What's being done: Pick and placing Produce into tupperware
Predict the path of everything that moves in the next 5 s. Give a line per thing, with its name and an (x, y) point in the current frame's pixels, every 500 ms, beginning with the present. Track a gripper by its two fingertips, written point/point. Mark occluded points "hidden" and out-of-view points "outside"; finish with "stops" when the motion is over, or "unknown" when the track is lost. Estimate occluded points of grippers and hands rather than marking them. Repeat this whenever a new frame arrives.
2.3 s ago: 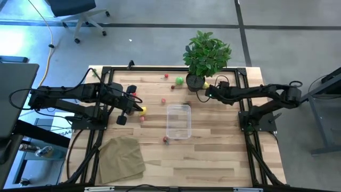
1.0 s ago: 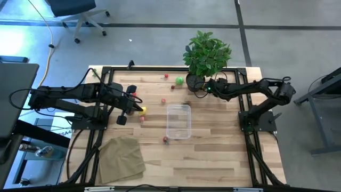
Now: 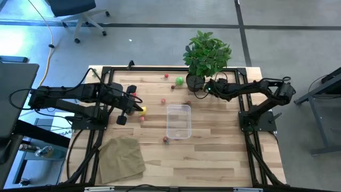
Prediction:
robot's right gripper: (212, 91)/(216, 92) (211, 97)/(215, 97) (207, 109)/(210, 107) (199, 109)/(201, 106) (184, 106)/(185, 102) (182, 123)/(182, 118) (179, 124)/(179, 120) (178, 125)/(178, 121) (178, 125)/(178, 119) (179, 121)/(179, 114) (194, 108)/(196, 102)

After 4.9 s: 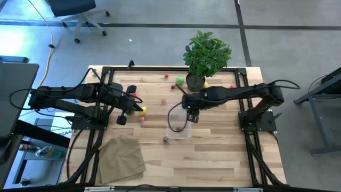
robot's right gripper: (190, 109)/(192, 102) (212, 114)/(217, 110) (222, 97)/(228, 97) (227, 85)/(232, 86) (226, 90)/(231, 93) (229, 88)/(234, 91) stops

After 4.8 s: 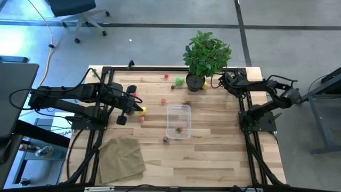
robot's right gripper: (230, 88)/(233, 90) (230, 88)/(232, 90) (222, 86)/(225, 87) (218, 93)/(221, 92) (222, 116)/(224, 114) (195, 134)/(195, 131) (175, 114)/(175, 110) (176, 122)/(176, 119) (177, 123)/(177, 119) (177, 123)/(177, 118) (181, 113)/(182, 107)

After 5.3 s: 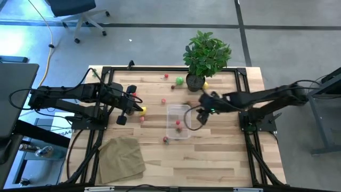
robot's right gripper: (196, 111)/(199, 106) (210, 93)/(215, 92) (208, 87)/(212, 87) (204, 86)/(208, 87) (203, 86)/(208, 85) (203, 85)/(208, 85) (201, 85)/(207, 85) (202, 82)/(208, 81) (203, 83)/(208, 83) (203, 86)/(207, 85) (206, 93)/(210, 91)

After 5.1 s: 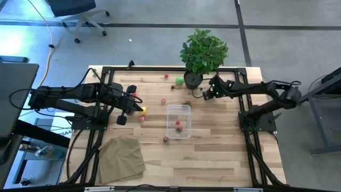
yellow lemon: hidden hidden hidden hidden (200, 112) (185, 103) hidden hidden hidden hidden hidden
robot's right gripper: (207, 95)/(212, 93) (209, 111)/(213, 108) (208, 123)/(210, 118) (209, 122)/(209, 116) (201, 118)/(202, 112) (181, 104)/(182, 97) (177, 119)/(176, 113) (176, 123)/(175, 117) (175, 122)/(175, 115) (175, 122)/(175, 115) (176, 113)/(177, 106)

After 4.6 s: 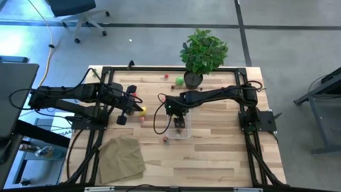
robot's right gripper: (175, 122)/(175, 114) (179, 110)/(179, 103) (201, 110)/(203, 104) (205, 101)/(209, 96) (207, 97)/(210, 94) (205, 96)/(208, 93) (200, 95)/(203, 92) (199, 92)/(202, 90) stops

